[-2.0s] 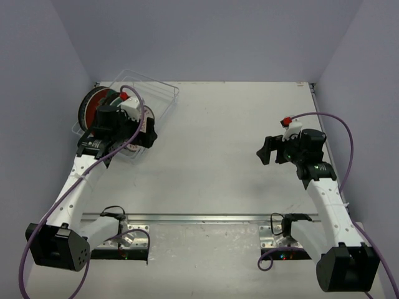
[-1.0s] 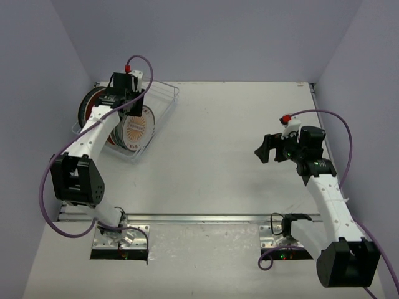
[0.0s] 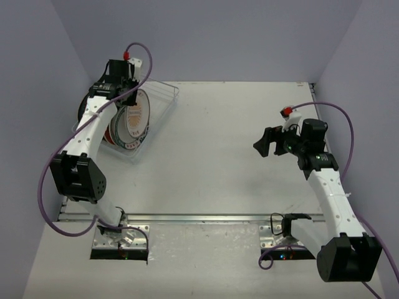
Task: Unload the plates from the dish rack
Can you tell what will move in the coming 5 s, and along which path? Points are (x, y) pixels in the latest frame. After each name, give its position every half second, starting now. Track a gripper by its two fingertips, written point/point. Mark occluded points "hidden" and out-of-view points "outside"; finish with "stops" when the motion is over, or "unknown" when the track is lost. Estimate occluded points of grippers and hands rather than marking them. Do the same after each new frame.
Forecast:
white plate with orange sunburst: (137, 113) (154, 89) (184, 129) (188, 143) (208, 130) (235, 112) (244, 102) (243, 100) stops
white plate with lettered green rim: (132, 126) (132, 126) (132, 126) (132, 126) (132, 126) (132, 126) (132, 126) (132, 126) (132, 126) (132, 126) (128, 111)
robot's left gripper: (131, 99)/(132, 99) (142, 72)/(142, 72) (169, 113)/(169, 113) (177, 125)/(177, 125) (175, 121)/(183, 127) (146, 99)/(164, 102) (130, 98)/(151, 99) (118, 103)/(141, 102) (118, 106)/(128, 108) (119, 117)/(125, 119) (121, 118)/(121, 118)
robot's right gripper: (254, 144)/(272, 139) (250, 125)/(265, 123) (222, 129)/(231, 125) (209, 128)/(210, 128) (212, 135)/(212, 135) (262, 113)/(262, 113) (260, 107)/(260, 107) (258, 99)/(262, 105) (254, 97)/(267, 103) (256, 111)/(272, 110) (243, 113)/(259, 109)

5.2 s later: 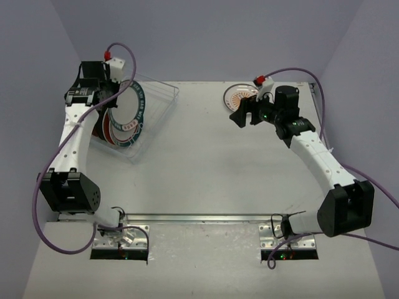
white plate with lettered green rim: (127, 105) (154, 107) (169, 107) (182, 105) (256, 88) (244, 95) (245, 100) stops
robot's left gripper: (114, 99)/(115, 99) (133, 92)/(133, 92) (149, 109)/(149, 109) (128, 95)/(149, 103) (110, 79)/(135, 83) (108, 81)/(133, 85) (107, 84)/(132, 87) (101, 92)/(127, 94) (112, 104)/(121, 106) (115, 114)/(123, 116) (116, 114)/(116, 114)
robot's right gripper: (230, 116)/(245, 109) (203, 111)/(213, 103) (187, 122)/(188, 121) (201, 114)/(201, 114) (260, 101)/(260, 101) (250, 104)/(251, 106) (252, 105)/(257, 112) (250, 103)/(262, 107) (249, 107)/(262, 108) (247, 112)/(261, 111) (245, 109)/(258, 107)

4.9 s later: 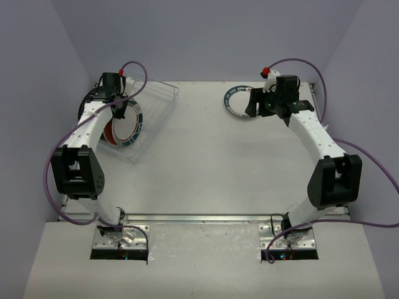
white plate with green and red rings: (127, 122) (141, 95) (158, 97) (176, 112) (207, 100) (250, 93) (246, 102) stops
robot's left gripper: (116, 115)/(117, 115) (111, 72)/(111, 72) (148, 101)/(148, 101) (155, 109)/(156, 111) (138, 100)/(157, 106) (135, 99)/(155, 104) (129, 100)/(150, 104) (109, 99)/(133, 101) (106, 96)/(120, 99) (108, 106)/(117, 110) (111, 110)/(116, 112)
robot's right gripper: (246, 110)/(259, 109) (234, 107)/(244, 103) (202, 115)/(209, 110) (193, 117)/(193, 117) (239, 99)/(239, 99) (260, 101)/(260, 101) (255, 101)/(265, 108) (247, 97)/(263, 100) (244, 102)/(260, 101) (247, 110)/(264, 106) (245, 110)/(263, 106)

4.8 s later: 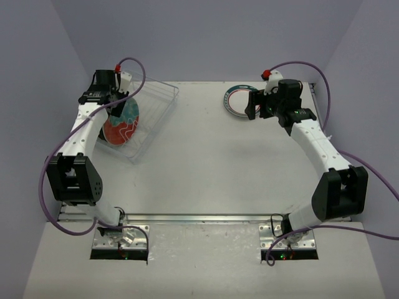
red plate with teal flower: (121, 120) (121, 120) (121, 119) (119, 110) (152, 119) (172, 126) (185, 132) (205, 139) (223, 144) (230, 142) (239, 143)
robot's left gripper: (110, 108)/(116, 111) (113, 112)/(116, 113) (115, 114)/(116, 114) (102, 95)/(103, 95) (132, 94)/(133, 95) (156, 116)/(157, 116) (154, 113)/(164, 120) (141, 102)/(159, 109) (121, 100)/(144, 102) (111, 98)/(135, 99) (110, 96)/(134, 97)
robot's right gripper: (246, 110)/(264, 106) (244, 111)/(261, 107) (243, 113)/(259, 110) (241, 113)/(257, 110) (229, 113)/(242, 111) (196, 133)/(204, 129) (198, 135)/(199, 135) (241, 145)/(242, 145) (236, 151)/(237, 151) (244, 150)/(244, 150) (254, 152)/(255, 152)

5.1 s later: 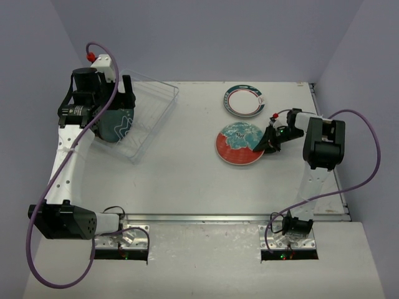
dark teal plate with blossoms: (116, 118) (116, 118) (116, 118) (116, 118) (116, 118) (117, 118) (118, 118) (114, 102) (140, 95) (181, 130) (183, 132)
robot's left gripper: (110, 96)/(134, 98) (108, 96)/(133, 98) (105, 88)/(127, 98) (104, 97)/(121, 108) (107, 104)/(121, 113) (110, 112)/(116, 116) (110, 118)/(111, 118) (102, 97)/(103, 97) (135, 97)/(136, 97) (173, 131)/(174, 132) (174, 131)/(175, 131)
robot's right gripper: (255, 152)/(256, 153) (259, 152)/(266, 158) (272, 115)/(290, 116) (275, 116)/(296, 114) (274, 118)/(294, 115) (274, 118)/(294, 116) (274, 119)/(294, 118) (272, 121)/(292, 120) (251, 127)/(265, 123) (212, 142)/(219, 136) (204, 138)/(204, 138)

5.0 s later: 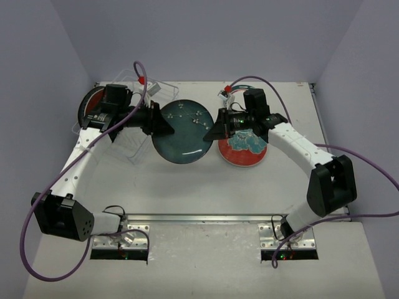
dark teal plate with blossoms: (183, 131) (234, 129) (240, 142) (242, 143) (244, 143) (248, 144) stops
robot's left gripper: (174, 130)/(175, 131) (163, 117)/(177, 125) (159, 115)/(175, 123) (159, 115)/(175, 123) (159, 115)/(175, 123) (159, 113)/(175, 122) (157, 111)/(173, 120) (146, 106)/(166, 114) (100, 96)/(111, 99) (98, 110)/(105, 113) (103, 111)/(104, 112)
robot's right gripper: (204, 138)/(205, 138) (248, 142)/(248, 142) (255, 152)/(256, 152) (256, 152)/(256, 152) (256, 146)/(261, 151) (261, 145)/(272, 150) (255, 146)/(268, 149) (246, 146)/(259, 148) (241, 132)/(253, 131) (242, 135)/(255, 134) (243, 136)/(255, 135)

